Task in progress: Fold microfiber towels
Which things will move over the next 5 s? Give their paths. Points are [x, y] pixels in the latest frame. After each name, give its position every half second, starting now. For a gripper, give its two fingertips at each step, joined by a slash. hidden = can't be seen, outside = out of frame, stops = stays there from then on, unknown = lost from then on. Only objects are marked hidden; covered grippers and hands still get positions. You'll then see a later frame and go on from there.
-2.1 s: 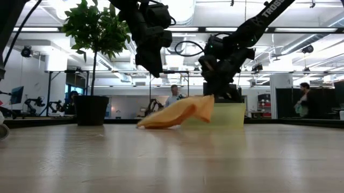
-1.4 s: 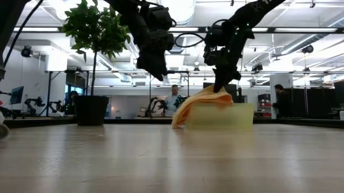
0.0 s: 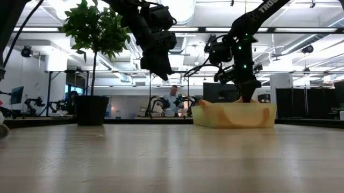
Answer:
orange microfiber towel: [236, 114] [236, 113] [236, 113] [236, 114] [236, 114] [236, 114] [236, 114] [236, 114] [233, 114] [227, 115] [226, 115]
translucent yellow bin: [234, 115] [234, 115] [234, 115] [234, 115] [234, 115] [234, 115] [234, 115] [234, 115] [232, 115] [227, 115] [226, 115]
robot's left gripper: [167, 72]/[171, 67] [166, 72]/[171, 67] [168, 71]/[173, 66] [168, 71]/[173, 66] [170, 71]/[175, 65] [170, 72]/[175, 66] [168, 74]/[174, 69] [178, 80]/[183, 73] [187, 101]/[193, 96] [182, 90]/[188, 86] [121, 47]/[114, 39]
robot's right gripper: [246, 105]/[246, 105] [239, 97]/[240, 95] [236, 105]/[236, 105] [237, 104]/[237, 104] [223, 114]/[223, 114] [211, 108]/[211, 108] [219, 89]/[219, 89] [273, 102]/[273, 102] [269, 106]/[269, 106] [263, 95]/[263, 95] [243, 46]/[243, 46]

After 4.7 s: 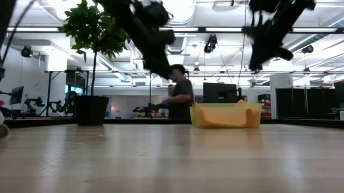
gray waffle-weave towel: [1, 128] [1, 128] [1, 128] [1, 128] [1, 128] [24, 117] [61, 107] [144, 92] [168, 66] [170, 66] [171, 66]
robot's left gripper: [171, 72]/[173, 67] [90, 31]/[78, 17] outside outside outside outside [50, 18]/[50, 18] outside outside outside outside
robot's right gripper: [250, 71]/[250, 71] [243, 48]/[243, 48] [227, 50]/[227, 50] [224, 50]/[224, 50] [225, 47]/[225, 47] [221, 35]/[221, 35] [215, 1]/[215, 1] outside outside outside/[197, 3] [197, 10]/[196, 15]

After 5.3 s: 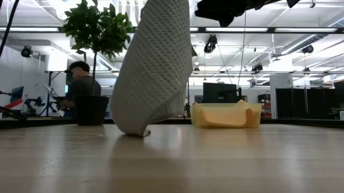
gray waffle-weave towel: [156, 67] [164, 67] [173, 62] [181, 56] [186, 54] [180, 71] [176, 90] [147, 92] [134, 83] [129, 83] [136, 81]
robot's left gripper: outside outside outside outside outside [147, 3]/[147, 3] [126, 42]/[126, 42] [136, 10]/[136, 10] outside outside outside
robot's right gripper: [197, 8]/[195, 15] [182, 34]/[182, 38] [181, 40]/[180, 43] [198, 37]/[198, 37] [244, 16]/[244, 16] outside [246, 6]/[246, 6] outside outside/[164, 3] [148, 52]/[151, 59] [149, 64]/[149, 66]

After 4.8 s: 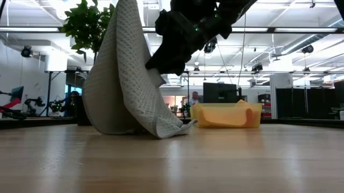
gray waffle-weave towel: [128, 83] [155, 74] [212, 54] [264, 56] [246, 96] [228, 129] [233, 126] [232, 114] [219, 88] [215, 69] [264, 55]
robot's left gripper: outside outside outside outside outside [132, 102]/[132, 102] [150, 97]/[150, 97] [150, 99]/[150, 99] [137, 21]/[137, 21] outside [134, 37]/[134, 37]
robot's right gripper: [147, 65]/[149, 72] [174, 50]/[174, 50] [215, 3]/[215, 3] outside [293, 22]/[292, 22] [262, 109]/[262, 109] [275, 125]/[273, 126] [260, 94]/[260, 94] [255, 9]/[255, 9] [275, 6]/[275, 6] [257, 54]/[257, 54]

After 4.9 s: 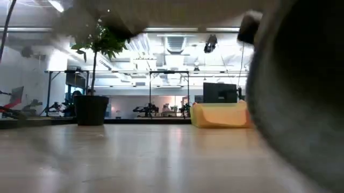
gray waffle-weave towel: [269, 46] [246, 95] [227, 131] [223, 114] [218, 96] [162, 65] [152, 59] [67, 26] [23, 43] [62, 103] [92, 140]
robot's left gripper: outside [130, 99]/[130, 99] [128, 108]/[128, 108] [128, 102]/[128, 102] [124, 47]/[124, 47] outside outside outside outside outside [189, 102]/[189, 102]
robot's right gripper: [266, 9]/[266, 9] [255, 115]/[254, 115] [243, 116]/[243, 116] [232, 94]/[232, 94] [226, 25]/[226, 25] outside outside outside outside outside outside

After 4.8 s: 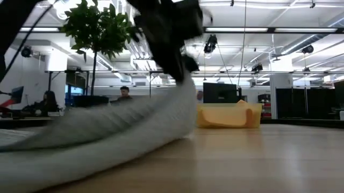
gray waffle-weave towel: [94, 138] [89, 144] [86, 147] [86, 147] [86, 147] [87, 146] [105, 125] [96, 118] [81, 128] [81, 124] [81, 121]
robot's left gripper: [183, 68]/[183, 68] [193, 95]/[193, 93] [155, 78]/[161, 63] [129, 106]/[143, 92] [133, 119]/[149, 106] [156, 106]/[157, 104] [159, 21]/[159, 21] [114, 6]/[114, 6] [76, 31]/[76, 31] [88, 24]/[88, 24] [84, 18]/[84, 18]
robot's right gripper: outside outside outside outside outside outside outside outside [139, 13]/[139, 14] [105, 23]/[105, 36] [102, 39]/[102, 52]

